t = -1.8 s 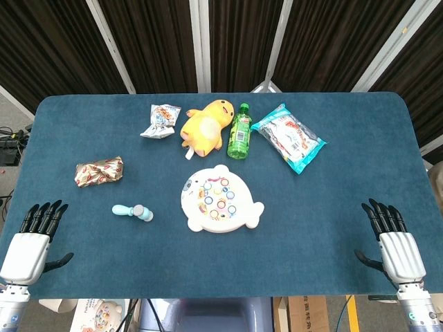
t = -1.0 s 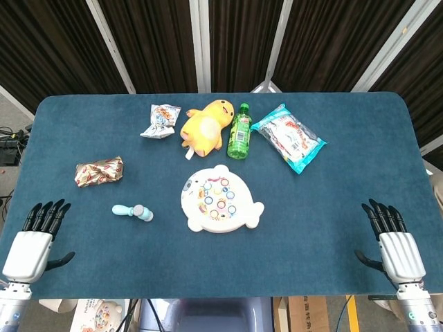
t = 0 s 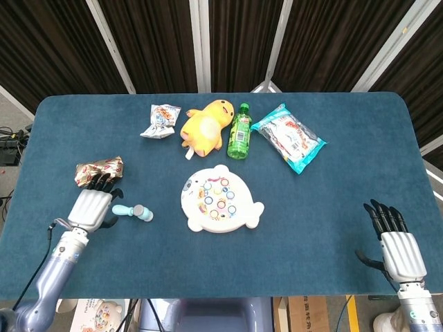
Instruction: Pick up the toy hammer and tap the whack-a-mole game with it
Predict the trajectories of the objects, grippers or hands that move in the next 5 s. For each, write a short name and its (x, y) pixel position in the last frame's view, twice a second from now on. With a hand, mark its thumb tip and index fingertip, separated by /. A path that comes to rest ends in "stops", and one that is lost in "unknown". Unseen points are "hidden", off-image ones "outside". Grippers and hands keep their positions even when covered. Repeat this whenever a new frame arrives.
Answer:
light blue toy hammer: (134, 212) (134, 212) (134, 212) (134, 212) (134, 212) (135, 210) (136, 207) (137, 203) (146, 193) (171, 183) (188, 179)
left robot hand: (118, 216)/(122, 194) (126, 205)/(128, 188) (134, 195)/(135, 183) (138, 197)/(139, 185) (140, 198)/(140, 187) (139, 201)/(140, 193) (139, 203)/(142, 197) (140, 200)/(143, 194) (149, 190)/(152, 184) (174, 182)/(178, 174) (189, 178)/(194, 170)

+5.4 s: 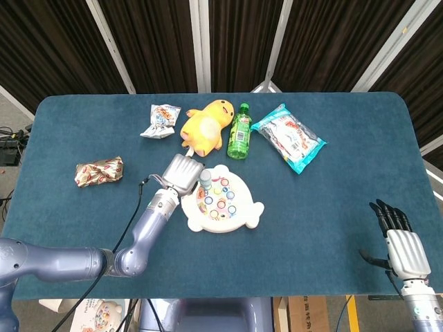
light blue toy hammer: (198, 178) (198, 178) (200, 177) (203, 177) (205, 182) (207, 184) (207, 184) (190, 183) (156, 193) (141, 206) (140, 213)
left robot hand: (199, 177)/(204, 169) (199, 178)/(204, 170) (201, 176)/(206, 168) (204, 177)/(209, 168) (207, 181)/(211, 173) (209, 183)/(213, 175) (209, 183)/(214, 175) (192, 182)/(196, 173) (159, 191)/(162, 183) (143, 203)/(147, 196) (143, 211)/(147, 205)

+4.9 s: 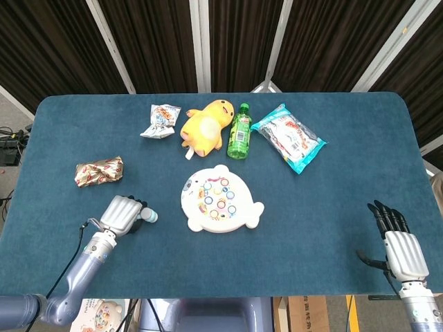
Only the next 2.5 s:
left robot hand: (143, 211)/(147, 205) (145, 212)/(150, 206) (144, 212)/(149, 206) (143, 211)/(147, 204) (139, 216)/(147, 198) (128, 218)/(139, 182)

